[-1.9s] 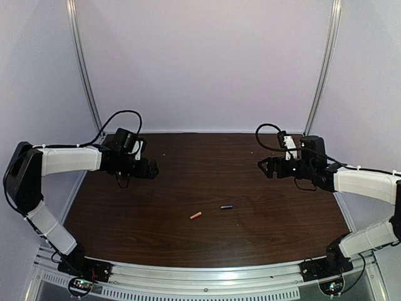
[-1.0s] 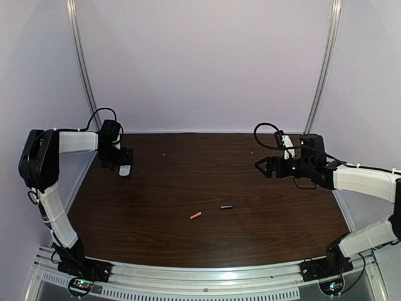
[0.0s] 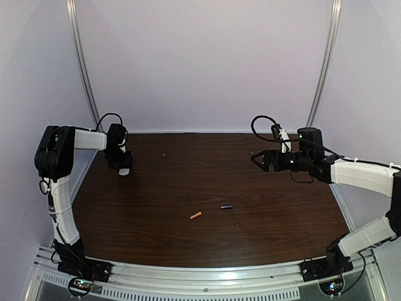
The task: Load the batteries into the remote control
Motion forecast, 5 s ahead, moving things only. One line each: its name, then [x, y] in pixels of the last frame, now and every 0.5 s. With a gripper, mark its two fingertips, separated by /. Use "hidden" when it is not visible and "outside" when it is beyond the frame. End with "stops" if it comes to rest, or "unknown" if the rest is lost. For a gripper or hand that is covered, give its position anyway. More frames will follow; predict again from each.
white remote control: [125, 163] [159, 158] [183, 175] [200, 188] [205, 184] [209, 180] [209, 181] [216, 175] [219, 178] stops
left gripper: [130, 167]/[119, 168] [164, 162]/[160, 157] [185, 181]/[181, 175] [200, 197]/[197, 190] [204, 193]/[202, 185] [208, 190]/[206, 182] [210, 191]/[209, 179] [203, 181]/[194, 162] [207, 189]/[198, 171] [215, 188]/[211, 176] [217, 184]/[212, 178]
right gripper: [251, 159]/[252, 157] [247, 160]/[248, 157] [241, 161]/[246, 154] [235, 170]/[238, 157] [227, 174]/[228, 162] [221, 175]/[222, 168] [218, 175]/[220, 169] [223, 166]/[226, 171] [228, 168]/[232, 174] stops

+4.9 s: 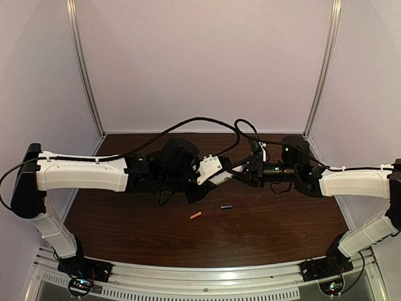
white remote control: [221, 178] [219, 159] [225, 158] [229, 159] [231, 160] [230, 172] [228, 189] [226, 198] stops
white battery cover: [212, 184] [212, 167] [219, 168] [224, 171] [226, 173] [226, 185] [226, 201] [225, 209] stops
left gripper: [217, 186]/[212, 179] [217, 171]/[212, 166] [222, 172]/[217, 167] [226, 172]/[222, 169] [226, 172]/[221, 166] [215, 176]/[207, 159] [211, 195]/[202, 171] [219, 210]/[214, 188] [223, 214]/[219, 195] [224, 213]/[221, 197] [224, 212]/[222, 198]
right gripper: [227, 169]/[231, 176] [237, 154]/[234, 156] [237, 147]/[237, 150] [231, 147]/[234, 151] [226, 150]/[230, 153] [224, 162]/[228, 164] [222, 180]/[226, 182] [221, 187]/[224, 191] stops

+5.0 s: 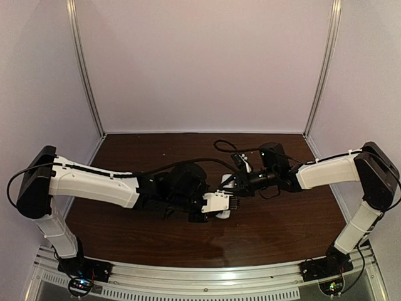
white remote control: [226, 196] [229, 193] [229, 192] [228, 192] [228, 191] [230, 186] [235, 178] [241, 172] [244, 177] [248, 183] [250, 185]
white battery cover: [224, 207] [227, 203] [226, 203] [226, 204] [226, 204] hidden hidden [192, 206] hidden hidden hidden
left gripper: [224, 212]/[222, 198] [220, 209]/[219, 196] [224, 208]/[222, 196] [224, 208]/[223, 197] [221, 206]/[221, 197] [212, 202]/[211, 195] [202, 202]/[199, 196] [194, 202]/[189, 199] [196, 210]/[191, 206] [198, 217]/[192, 212] [196, 218]/[193, 214]
right gripper: [219, 186]/[223, 189] [224, 183]/[227, 187] [222, 182]/[226, 186] [222, 182]/[226, 186] [222, 181]/[226, 184] [226, 176]/[229, 180] [231, 169]/[235, 172] [237, 163]/[240, 166] [240, 168]/[243, 171] [243, 173]/[247, 176] [246, 175]/[249, 179]

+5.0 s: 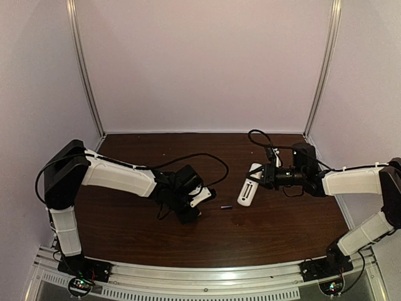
white remote control: [251, 185] [246, 195] [237, 200] [231, 204] [230, 206] [230, 207] [230, 207] [229, 208] [228, 208] [228, 211] [226, 213]
orange battery: [195, 216] [199, 209] [215, 207] [223, 208] [223, 211] [223, 211] [224, 211] [224, 211] [223, 213] [222, 216] [221, 219]
left gripper: [196, 218]/[193, 214] [200, 211]/[197, 207] [216, 209]/[213, 205] [223, 211]/[221, 207] [223, 214]/[221, 209] [224, 214]/[221, 209] [224, 214]/[222, 209] [225, 214]/[223, 208] [226, 214]/[224, 206] [216, 204]/[207, 193] [211, 224]/[210, 206]
right gripper: [246, 176]/[249, 179] [243, 185]/[246, 189] [234, 190]/[238, 194] [228, 194]/[232, 198] [228, 196]/[231, 199] [227, 197]/[231, 201] [227, 198]/[231, 202] [227, 198]/[231, 202] [226, 198]/[230, 202] [225, 201]/[229, 205] [221, 203]/[225, 206]

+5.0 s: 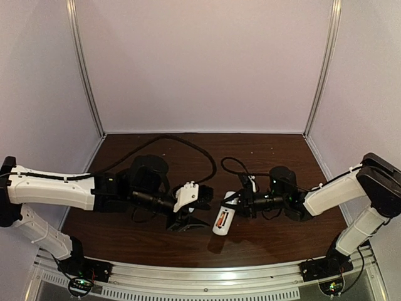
white remote control: [226, 213] [226, 217] [225, 220] [224, 221] [223, 222] [223, 222] [223, 222] [222, 222] [233, 204] [266, 183] [275, 184]
orange battery: [221, 219] [222, 225] hidden hidden hidden [219, 230] [219, 230] [219, 229] [229, 210] [261, 188] [270, 189]
left gripper: [211, 226]/[210, 207] [217, 234]/[215, 215] [218, 239]/[218, 222] [220, 238]/[219, 224] [221, 237]/[220, 224] [221, 235]/[220, 223] [223, 232]/[221, 221] [224, 227]/[221, 214] [219, 222]/[215, 199] [222, 200]/[213, 184] [225, 201]/[220, 193]
right gripper: [221, 203]/[225, 206] [221, 207]/[224, 210] [220, 209]/[224, 212] [219, 210]/[222, 213] [218, 211]/[222, 214] [218, 211]/[222, 214] [218, 211]/[222, 214] [218, 211]/[222, 214] [229, 194]/[232, 198] [263, 173]/[266, 177] [272, 175]/[276, 178]

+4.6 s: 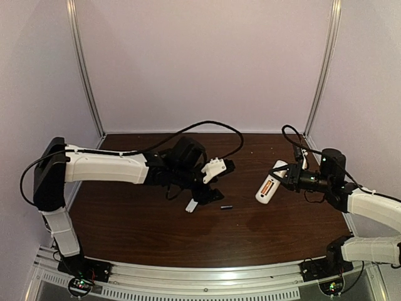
white remote control: [272, 182] [277, 185] [281, 189] [281, 191] [280, 193] [277, 193] [260, 197] [243, 200] [238, 198] stops
orange battery: [266, 187] [271, 190] [276, 194] [276, 196] [275, 198] [272, 198] [255, 202] [239, 205] [232, 203] stops
dark purple battery: [226, 207] [226, 207] [226, 207] hidden hidden hidden [218, 187] [231, 193] [235, 198] [235, 199] [236, 201]
left gripper: [224, 197]/[217, 186] [226, 203]/[221, 195] [227, 209]/[224, 204] [223, 208]/[221, 204] [208, 215]/[206, 211] [203, 215]/[201, 212] [217, 195]/[214, 191] [233, 195]/[230, 191] [238, 199]/[235, 195] [238, 200]/[235, 196] [239, 202]/[235, 198]
right gripper: [269, 172]/[273, 176] [274, 176]/[277, 179] [279, 179]/[282, 183] [279, 181]/[282, 185] [277, 183]/[280, 187] [274, 184]/[277, 188] [257, 188]/[260, 192] [240, 190]/[244, 194] [235, 188]/[239, 192] stops

